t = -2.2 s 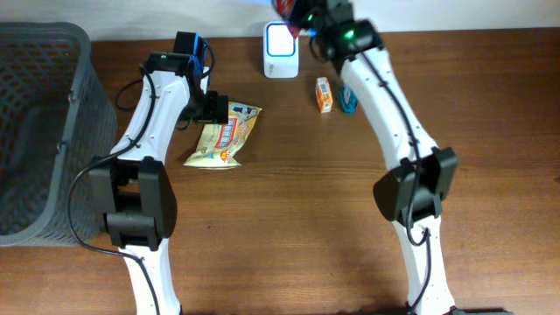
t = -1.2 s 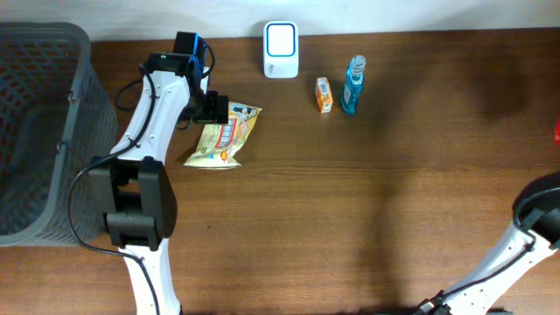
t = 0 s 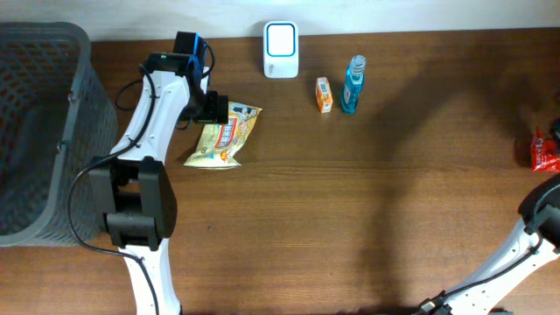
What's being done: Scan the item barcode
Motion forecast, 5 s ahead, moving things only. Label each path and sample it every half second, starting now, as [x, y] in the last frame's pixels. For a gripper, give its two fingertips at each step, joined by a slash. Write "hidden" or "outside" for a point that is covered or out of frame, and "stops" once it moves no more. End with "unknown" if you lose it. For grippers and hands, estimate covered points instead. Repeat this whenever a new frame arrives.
blue mouthwash bottle: [353, 85] [353, 85] [353, 85] [353, 85] [353, 85] [353, 85] [356, 87] [353, 83] [344, 70] [332, 79] [308, 114]
robot's right gripper: [558, 147]/outside [547, 157]/[554, 165] [470, 29]/[500, 48] [330, 55]/[367, 49] [337, 69]/[368, 64] [352, 69]/[376, 67] [358, 66]/[370, 66] [359, 65]/[367, 65] [370, 45]/[375, 47] [358, 60]/[363, 61] [305, 93]/[311, 91]

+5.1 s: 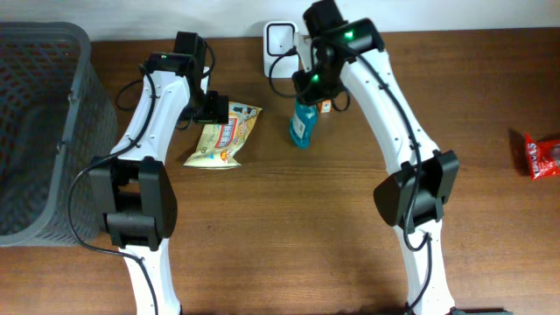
blue mouthwash bottle: [304, 121] [296, 126] [377, 108] [434, 104] [445, 112] stops
robot's right gripper: [303, 99]/[309, 97] [295, 107]/[303, 105] [371, 75]/[380, 74] [438, 85]/[447, 86] [438, 90]/[465, 94] [453, 60]/[495, 67] [368, 38]/[410, 36] [300, 64]/[337, 64] [291, 75]/[330, 72] [314, 68]/[338, 67] [335, 79]/[349, 79]

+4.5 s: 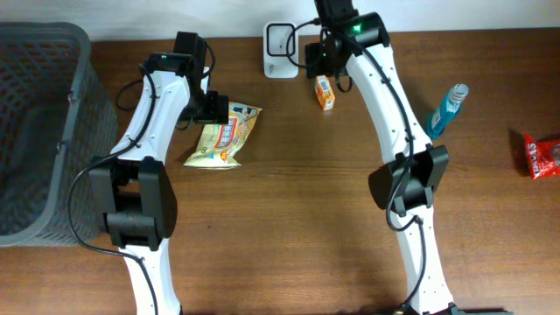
small orange box: [325, 92] [325, 92] [320, 93] [301, 96] [301, 96] [301, 96] [301, 96] [300, 97] [311, 80] [300, 72] [283, 76]
robot's right gripper: [314, 68]/[338, 67] [335, 79]/[349, 79] [307, 96]/[321, 95] [292, 103]/[311, 101] [303, 93]/[321, 94] [303, 92]/[315, 94] [303, 95]/[315, 97] [308, 99]/[308, 99] [323, 83]/[324, 83] [313, 75]/[313, 75] [289, 82]/[289, 82]

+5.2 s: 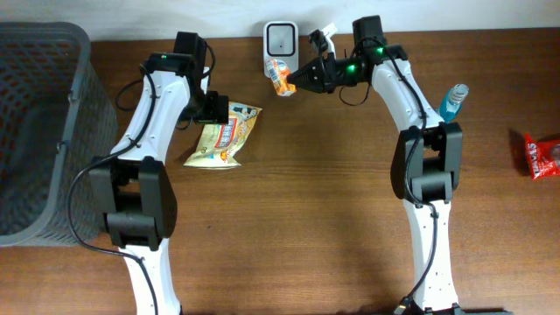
small orange box: [280, 77] [293, 59] hidden hidden hidden hidden hidden hidden hidden hidden hidden
robot's right gripper: [289, 82]/[289, 82] [301, 59]/[301, 59] [294, 22]/[294, 22] [288, 34]/[289, 33] [315, 23]/[315, 22] outside outside outside [548, 127]/outside [493, 60]/[512, 73] [374, 51]/[416, 60]

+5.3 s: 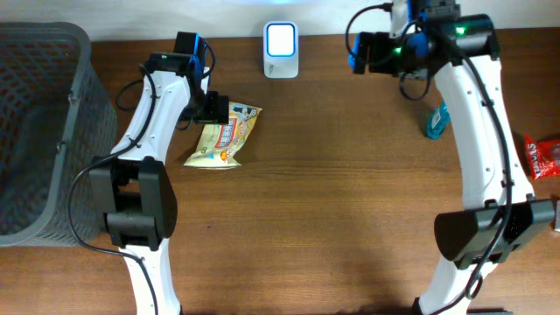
yellow snack bag: [224, 136] [224, 136] [223, 137] [221, 139] [248, 141] [268, 143] [242, 146] [252, 160] [291, 169] [292, 170] [302, 173]
robot's left gripper: [181, 122]/[220, 121] [174, 126]/[214, 131] [223, 136]/[257, 134] [221, 144]/[227, 145] [261, 146]/[261, 146] [274, 131]/[274, 131] [232, 143]/[232, 143] [279, 161]/[279, 161] [258, 172]/[294, 179] [265, 180]/[300, 197] [286, 195]/[286, 195]
robot's right gripper: [354, 58]/[397, 63] [406, 54]/[451, 65] stops

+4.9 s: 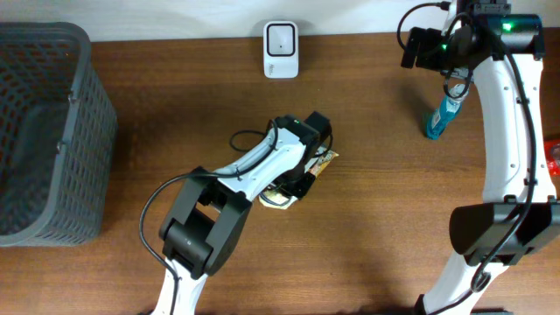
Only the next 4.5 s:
yellow snack bag: [296, 174] [326, 166] [314, 161] stops
robot's left gripper: [284, 195]/[285, 195] [320, 188]/[320, 188] [291, 189]/[314, 179] [261, 129]/[290, 132] [241, 114]/[286, 129] [232, 139]/[274, 151] [232, 138]/[276, 150] [208, 130]/[252, 138] stops
robot's right gripper: [407, 54]/[451, 65] [407, 54]/[451, 65] [406, 54]/[451, 65] [407, 54]/[452, 65] [407, 54]/[452, 65] [407, 54]/[452, 65] [407, 54]/[452, 65] [408, 33]/[453, 44] [348, 107]/[384, 115] [328, 144]/[356, 165]

